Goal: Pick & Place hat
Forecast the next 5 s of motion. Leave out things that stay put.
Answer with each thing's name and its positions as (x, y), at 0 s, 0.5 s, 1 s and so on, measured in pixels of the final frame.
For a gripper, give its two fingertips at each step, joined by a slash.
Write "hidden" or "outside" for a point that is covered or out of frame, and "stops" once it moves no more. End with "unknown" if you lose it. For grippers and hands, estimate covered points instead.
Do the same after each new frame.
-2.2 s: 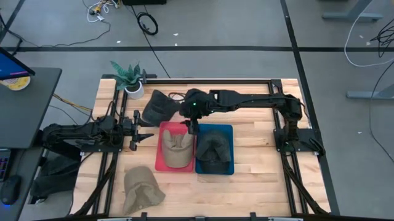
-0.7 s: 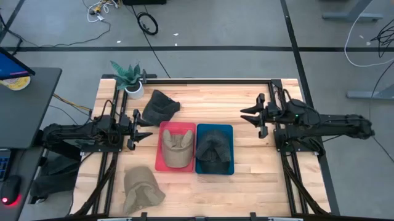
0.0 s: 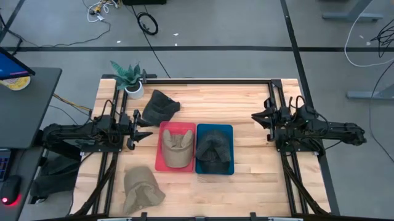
robot's left gripper: (154, 125)/(153, 133) (154, 125)/(153, 132) (154, 125)/(152, 132) (153, 124)/(151, 132) (152, 127)/(150, 135) (148, 128)/(145, 136) (151, 132)/(148, 141) (148, 136)/(146, 145) (143, 151)/(142, 159) (136, 163)/(136, 172) (136, 170)/(137, 178)
robot's right gripper: (251, 117)/(251, 115) (254, 118)/(254, 118) (250, 121)/(250, 121) (246, 125)/(246, 124) stops

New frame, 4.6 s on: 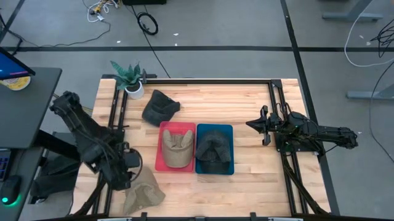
tan cap: (142, 190) (142, 190) (142, 190) (142, 190) (142, 190) (142, 190) (139, 190) (151, 172) (164, 154) (175, 145) (178, 144)
robot's left gripper: (135, 164)/(135, 173) (137, 171)/(138, 180) (140, 181)/(141, 190) (139, 182)/(141, 191) (139, 182)/(141, 190) (138, 182)/(140, 189) (135, 184)/(135, 185) (139, 170)/(139, 170) (159, 149)/(159, 149) (176, 142)/(176, 142) (176, 140)/(176, 140)

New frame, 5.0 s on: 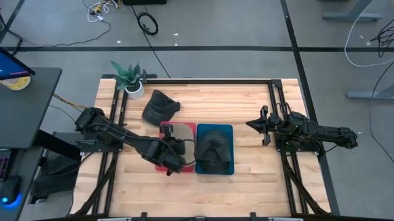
robot's left gripper: (176, 140)/(176, 140) (176, 141)/(176, 141) (176, 139)/(177, 140) (175, 137)/(175, 142) (175, 131)/(176, 140) (162, 121)/(164, 130) (163, 108)/(164, 117) (164, 106)/(163, 115) (155, 103)/(156, 111) (157, 105)/(157, 112) (158, 111)/(158, 112)

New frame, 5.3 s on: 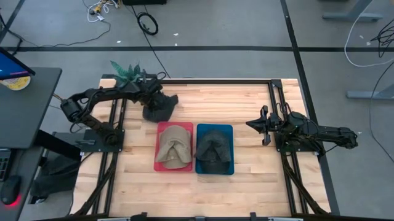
dark gray cap: (159, 107) (167, 97) (184, 106) (194, 121) (201, 131) (209, 141) (214, 146) (216, 147) (215, 146) stops
blue tray: (215, 149) (215, 149) (215, 149) (215, 149) (215, 149) (215, 149) (214, 149) (213, 148) (210, 146) stops
robot's left gripper: (158, 109)/(158, 109) (166, 98)/(166, 98) (180, 108)/(180, 108) (190, 125)/(190, 126) (199, 137)/(199, 137) (203, 144)/(203, 144) (208, 148)/(208, 148) (211, 149)/(211, 149) (209, 146)/(209, 146) stops

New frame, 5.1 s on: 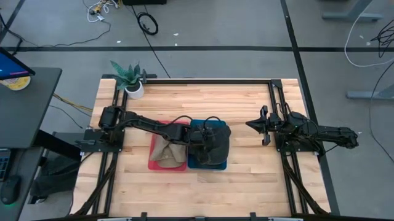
robot's left gripper: (208, 146)/(209, 150) (205, 140)/(208, 149) (205, 138)/(206, 148) (202, 140)/(202, 150) (197, 134)/(198, 144) (180, 127)/(181, 137) (167, 123)/(168, 132) (159, 122)/(160, 131) (155, 123)/(156, 132) stops
robot's right gripper: (246, 123)/(246, 123) (246, 123)/(246, 123) (246, 123)/(246, 123) (246, 123)/(246, 123) (246, 123)/(246, 123) (248, 120)/(248, 120) (250, 117)/(250, 117) (248, 112)/(248, 112) (237, 125)/(237, 124) (230, 131)/(230, 131) (221, 138)/(221, 138)

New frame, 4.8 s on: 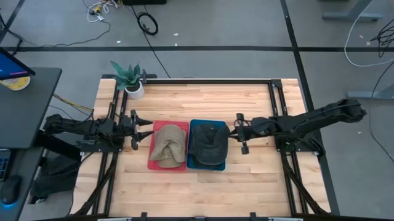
robot's right gripper: (225, 136)/(225, 136) (216, 138)/(216, 137) (218, 139)/(218, 139) (218, 139)/(218, 138) (214, 136)/(214, 135) (205, 149)/(205, 149) (206, 150)/(206, 149) (214, 142)/(214, 141) (239, 131)/(239, 131) (249, 128)/(249, 127) (249, 128)/(249, 128)

